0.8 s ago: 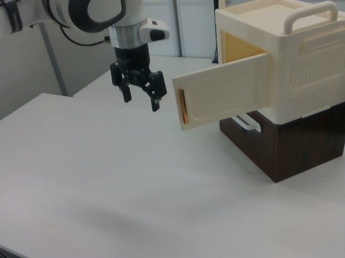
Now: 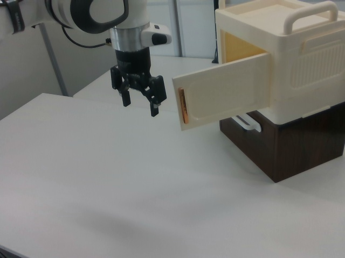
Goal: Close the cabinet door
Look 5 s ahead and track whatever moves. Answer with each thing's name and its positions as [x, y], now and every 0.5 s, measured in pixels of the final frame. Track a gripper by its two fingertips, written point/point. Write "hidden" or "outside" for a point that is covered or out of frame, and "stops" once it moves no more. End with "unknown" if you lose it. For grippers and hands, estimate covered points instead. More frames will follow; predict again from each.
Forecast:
cream cabinet door with copper handle: [224, 91] [224, 91] [224, 91] [224, 91] [224, 91] [224, 88] [224, 82] [228, 77] [235, 71] [240, 69] [243, 68]
gripper: [155, 114]/[129, 106] [154, 117]/[129, 108] [143, 123]/[130, 119] [142, 128]/[136, 127] [176, 114]/[174, 114] [198, 102]/[196, 102] [200, 88]/[198, 89] [195, 79]/[194, 79] [206, 67]/[205, 66] [213, 62]/[212, 62] [218, 57]/[217, 57]

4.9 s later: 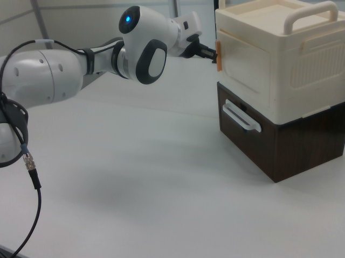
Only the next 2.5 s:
gripper: [216, 57]/[215, 57] [222, 59]/[220, 58] [226, 62]/[224, 62] [227, 66]/[226, 66] [217, 62]/[215, 62] [175, 93]/[174, 92]

